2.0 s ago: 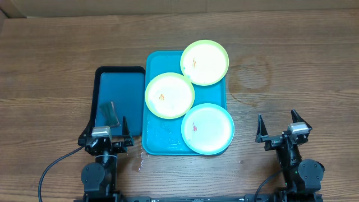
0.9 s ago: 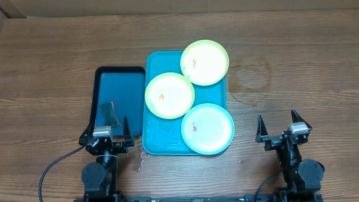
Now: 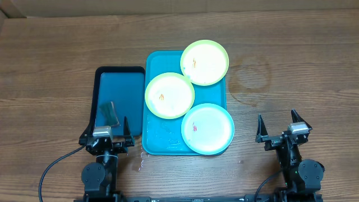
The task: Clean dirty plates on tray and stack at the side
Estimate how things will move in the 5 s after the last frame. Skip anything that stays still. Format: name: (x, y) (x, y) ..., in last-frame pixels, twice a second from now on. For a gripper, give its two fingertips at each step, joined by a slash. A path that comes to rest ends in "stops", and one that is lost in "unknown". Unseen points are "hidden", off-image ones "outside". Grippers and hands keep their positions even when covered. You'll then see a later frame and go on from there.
robot's left gripper: (94, 120)/(124, 118) (94, 120)/(124, 118) (94, 120)/(124, 118) (97, 119)/(127, 118) (95, 119)/(126, 118) (89, 112)/(124, 113) (98, 111)/(130, 110) (117, 115)/(117, 115) (112, 119)/(116, 118) (106, 120)/(121, 116) (107, 119)/(123, 115)

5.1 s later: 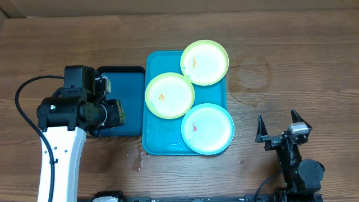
robot's left gripper: (107, 119)/(123, 115) (106, 119)/(123, 115) (106, 118)/(122, 114) (110, 119)/(121, 116) (107, 115)/(124, 110) (104, 118)/(122, 113) (99, 119)/(121, 112) (105, 121)/(120, 116) (107, 126)/(120, 121) (106, 123)/(121, 119) (103, 117)/(115, 112)

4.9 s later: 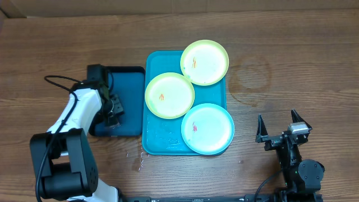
green sponge: (112, 117) (112, 117) (113, 117) (113, 106) (113, 94) (112, 84) (114, 81) stops
robot's left gripper: (104, 117)/(117, 112) (108, 118)/(113, 116) (108, 120)/(114, 117) (114, 117)/(114, 117) (108, 90)/(108, 90) (109, 87)/(109, 87) (112, 84)/(112, 84) stops
robot's right gripper: (260, 115)/(291, 110) (260, 115)/(291, 110) (260, 115)/(291, 110) (260, 115)/(291, 110) (260, 115)/(291, 110) (260, 115)/(291, 110) (260, 115)/(291, 110) (260, 115)/(291, 110) (257, 116)/(287, 109) (267, 104)/(300, 97) (250, 72)/(274, 71)

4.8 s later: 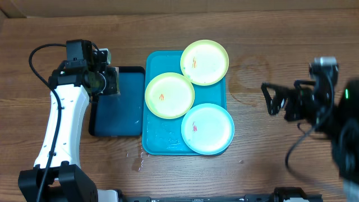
green sponge: (114, 81) (114, 81) (114, 81) (114, 81) (115, 81) (117, 81) (145, 81) (160, 91) (161, 97) (163, 91) (166, 89)
robot's left gripper: (112, 84)/(112, 84) (112, 84)/(112, 84) (112, 84)/(112, 84) (112, 84)/(112, 84) (112, 84)/(112, 84) (115, 84)/(115, 84) (144, 85)/(144, 85) (157, 93)/(157, 93) (161, 99)/(161, 99) (166, 96)/(166, 96) (161, 96)/(161, 96)
robot's right gripper: (262, 84)/(292, 81) (230, 77)/(241, 77) (195, 85)/(210, 85) (193, 88)/(204, 88) (190, 96)/(197, 96) (195, 97)/(195, 97) stops

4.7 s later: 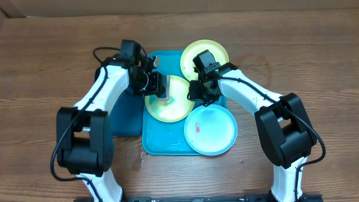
green sponge: (164, 88) (166, 89) (168, 90) (171, 91) (166, 96) (167, 100) (166, 94) (162, 96) (170, 96) (169, 91) (161, 93)
robot's left gripper: (163, 90)/(163, 89) (161, 100)/(161, 100) (171, 102)/(172, 102) (169, 93)/(169, 93) (157, 102)/(157, 102) (169, 103)/(169, 102) (166, 95)/(166, 95) (160, 100)/(160, 100) (170, 100)/(170, 100) (171, 92)/(171, 92) (158, 98)/(159, 98)

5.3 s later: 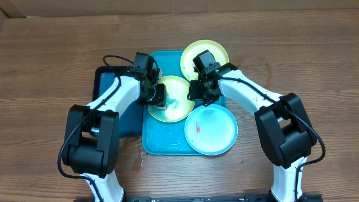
green sponge: (160, 99) (175, 101) (167, 98) (156, 96) (142, 93) (132, 96) (124, 100) (115, 107) (109, 113) hidden hidden
yellow-green plate: (171, 99) (170, 99) (170, 99) (171, 99) (171, 100) (170, 100) (171, 97) (156, 87) (126, 81) (104, 69) (95, 54)
robot's left gripper: (162, 100)/(162, 100) (174, 102)/(174, 102) (162, 97)/(162, 97) (171, 101)/(171, 101) (147, 85)/(147, 85) (130, 102)/(130, 102) (121, 105)/(122, 105) (113, 108)/(113, 108) (97, 118)/(97, 118) stops
robot's right gripper: (194, 98)/(195, 98) (194, 98)/(195, 98) (194, 98)/(195, 98) (193, 98)/(195, 98) (192, 98)/(197, 99) (194, 99)/(194, 99) (195, 99)/(195, 99) (192, 85)/(192, 85) (149, 83)/(149, 83) (136, 62)/(136, 62) (134, 44)/(134, 44)

